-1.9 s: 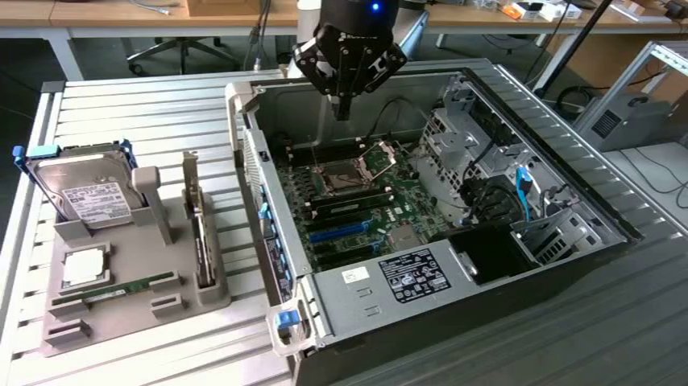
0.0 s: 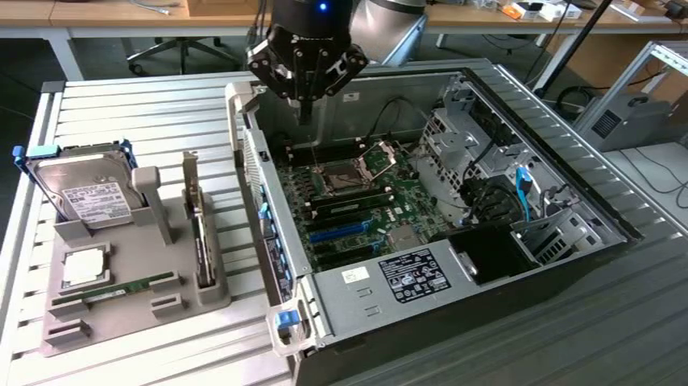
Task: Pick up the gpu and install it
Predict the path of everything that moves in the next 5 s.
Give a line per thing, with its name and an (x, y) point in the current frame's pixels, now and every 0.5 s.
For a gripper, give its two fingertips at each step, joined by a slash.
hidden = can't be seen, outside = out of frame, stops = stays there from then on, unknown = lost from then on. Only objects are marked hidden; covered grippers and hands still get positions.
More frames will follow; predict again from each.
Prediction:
gripper: (306, 116)/(305, 116) (288, 118)/(288, 118) (269, 120)/(268, 120) (251, 121)/(250, 121) (234, 122)/(233, 122) (213, 124)/(213, 124) (201, 124)/(201, 125) stops

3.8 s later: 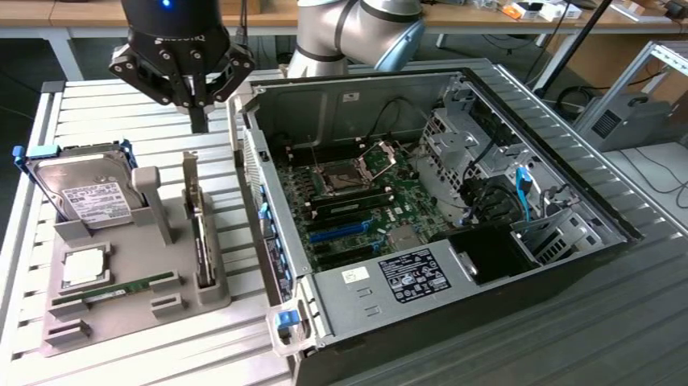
gripper: (200, 125)/(199, 125) (199, 125)/(198, 125) (197, 125)/(197, 125) (196, 125)/(196, 125) (195, 125)/(194, 125) (188, 132)/(187, 132) (185, 143)/(184, 143) (181, 153)/(181, 153) stops

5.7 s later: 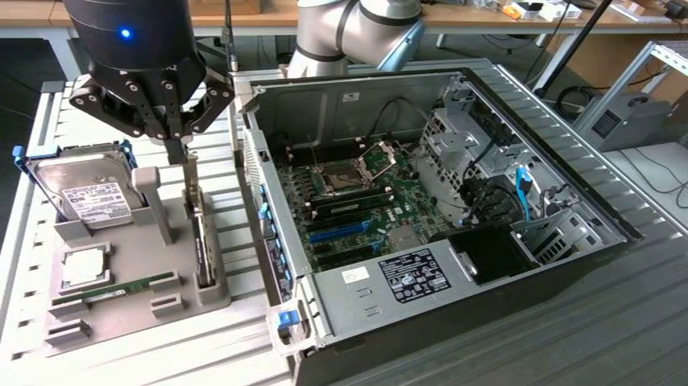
gripper: (179, 155)/(178, 156) (185, 155)/(171, 156) (195, 154)/(161, 157) (195, 153)/(160, 157) (201, 152)/(153, 156) (201, 153)/(154, 157) (202, 155)/(154, 160) stops

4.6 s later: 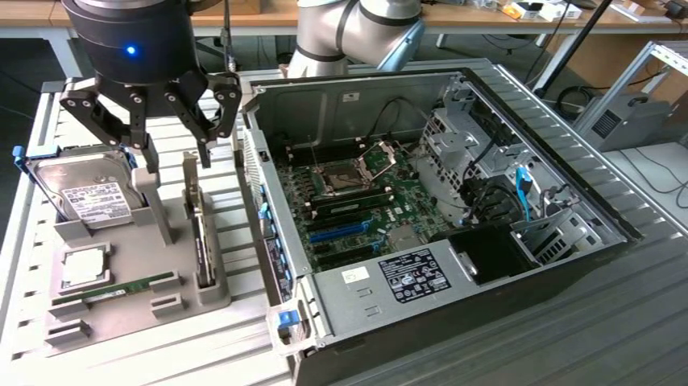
gripper: (203, 159)/(156, 164) (203, 160)/(156, 165) (203, 163)/(157, 167) (205, 168)/(159, 173) (206, 173)/(161, 178) (206, 176)/(162, 181) (207, 180)/(163, 184) (208, 184)/(165, 189) stops

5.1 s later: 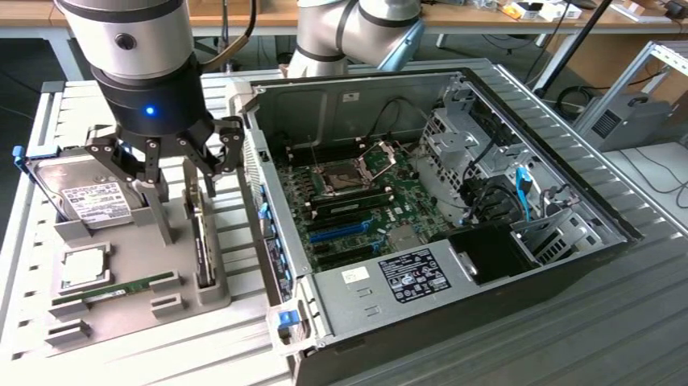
gripper: (209, 189)/(166, 194) (209, 191)/(167, 196) (209, 192)/(167, 197) (210, 196)/(169, 201) (211, 201)/(170, 206) (212, 205)/(171, 210) (212, 209)/(173, 213) (213, 212)/(174, 217) (213, 215)/(174, 220) (214, 219)/(176, 224) (214, 222)/(176, 227)

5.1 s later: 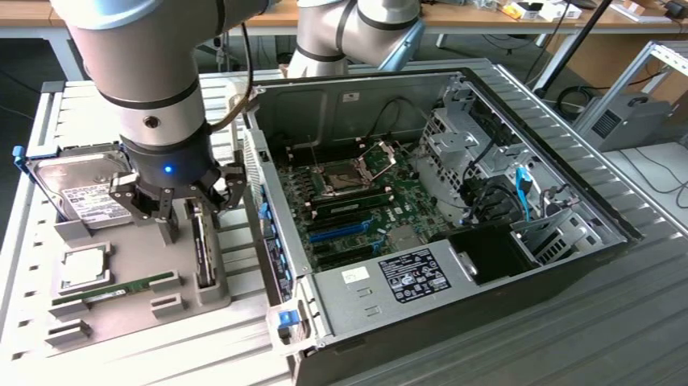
gripper: (214, 222)/(177, 227) (215, 225)/(177, 230) (215, 227)/(178, 232) (215, 229)/(178, 234) (216, 232)/(179, 237) stops

